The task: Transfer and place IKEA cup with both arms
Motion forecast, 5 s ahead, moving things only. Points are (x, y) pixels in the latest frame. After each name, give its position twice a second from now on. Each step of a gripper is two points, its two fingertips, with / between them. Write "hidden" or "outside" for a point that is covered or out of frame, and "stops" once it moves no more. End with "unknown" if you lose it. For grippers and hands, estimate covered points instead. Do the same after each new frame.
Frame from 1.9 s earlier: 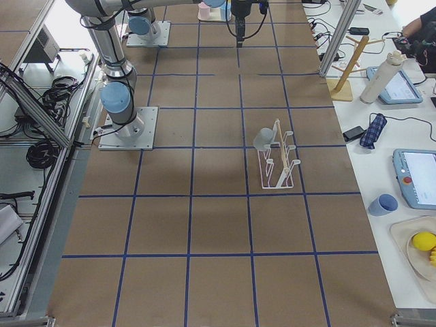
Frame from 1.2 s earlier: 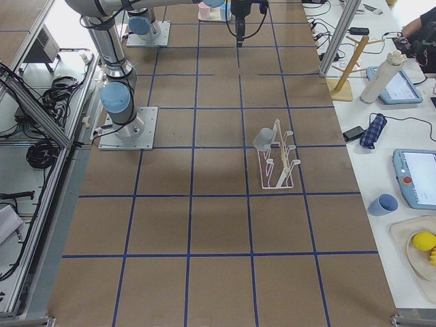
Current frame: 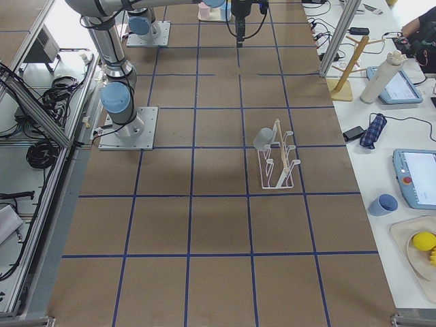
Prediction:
robot's right gripper: (238, 34)/(239, 47) (238, 33)/(239, 47) (238, 34)/(239, 47) (238, 34)/(239, 47) (238, 34)/(239, 47) (239, 34)/(240, 47) (244, 37)/(244, 51) (250, 61)/(251, 78) (261, 99)/(263, 115) (269, 120)/(273, 136) (265, 122)/(270, 138)

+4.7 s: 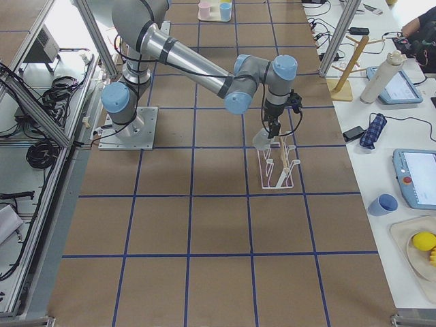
grey IKEA cup: (263, 139) (263, 140) (262, 141) (262, 141) (261, 140) (261, 138) (260, 124) hidden hidden hidden (242, 11)
robot's left gripper: outside outside outside outside outside outside outside outside outside (223, 6)/outside (221, 17)/(231, 5)
robot's right gripper: (267, 121)/(271, 137) (265, 123)/(269, 139) (265, 126)/(269, 143) (264, 126)/(267, 142) (264, 129)/(267, 142) (266, 128)/(269, 139) (264, 110)/(266, 122) (260, 79)/(261, 93) (255, 44)/(254, 59) (252, 21)/(250, 36) (252, 5)/(249, 19)

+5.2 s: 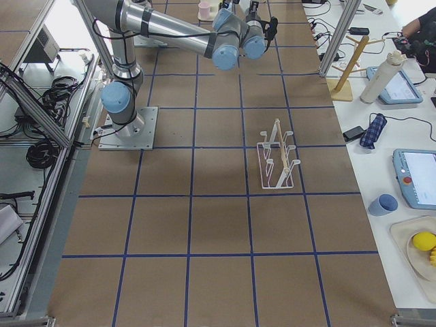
robot's left gripper: (225, 17)/(235, 3) (235, 18)/(244, 2) (233, 20)/(242, 4) (233, 20)/(242, 3) (232, 21)/(241, 4) (235, 20)/(242, 5) (238, 17)/(240, 12) (239, 14)/(239, 14) (239, 13)/(239, 12) (238, 17)/(238, 17) (228, 20)/(228, 20)
robot's right gripper: (251, 3)/(249, 17) (247, 1)/(245, 15) (246, 2)/(243, 16) (245, 3)/(242, 17) (245, 3)/(242, 18) (245, 3)/(242, 18) (245, 3)/(242, 18) (245, 3)/(242, 18) (247, 3)/(243, 24) (251, 13)/(248, 35) (242, 38)/(241, 58)

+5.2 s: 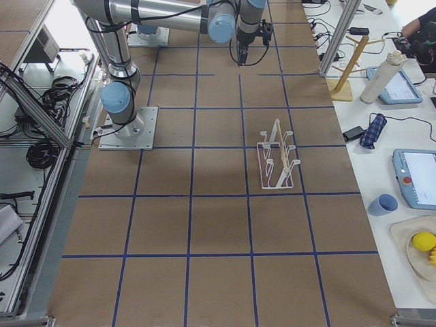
robot's left gripper: (224, 15)/(224, 15) outside outside outside outside outside outside outside outside outside outside
robot's right gripper: (240, 48)/(240, 65) (242, 48)/(242, 59) (244, 43)/(244, 55) (244, 41)/(244, 53) stops

